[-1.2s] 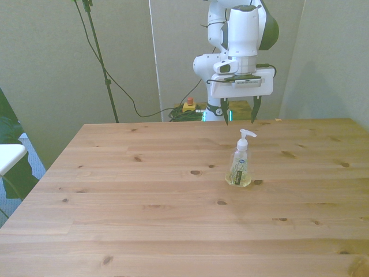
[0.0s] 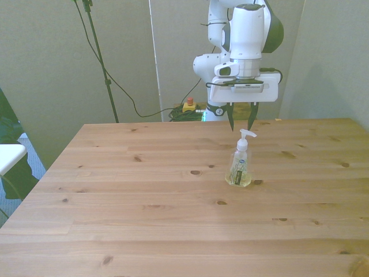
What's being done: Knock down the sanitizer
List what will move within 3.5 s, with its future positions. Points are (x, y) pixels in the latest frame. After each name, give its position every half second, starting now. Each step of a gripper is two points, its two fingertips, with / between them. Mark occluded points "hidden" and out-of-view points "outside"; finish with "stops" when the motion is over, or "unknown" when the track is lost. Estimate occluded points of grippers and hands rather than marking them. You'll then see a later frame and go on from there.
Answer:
clear sanitizer pump bottle: (240, 163) (240, 163) (240, 166) (240, 185) (238, 212) stops
robot gripper: (233, 132)/(248, 131) (236, 139)/(243, 139) (236, 152)/(239, 152) (238, 169)/(240, 169) (234, 172)/(236, 172) (242, 164)/(246, 164) (237, 154)/(253, 154) (233, 143)/(259, 144)

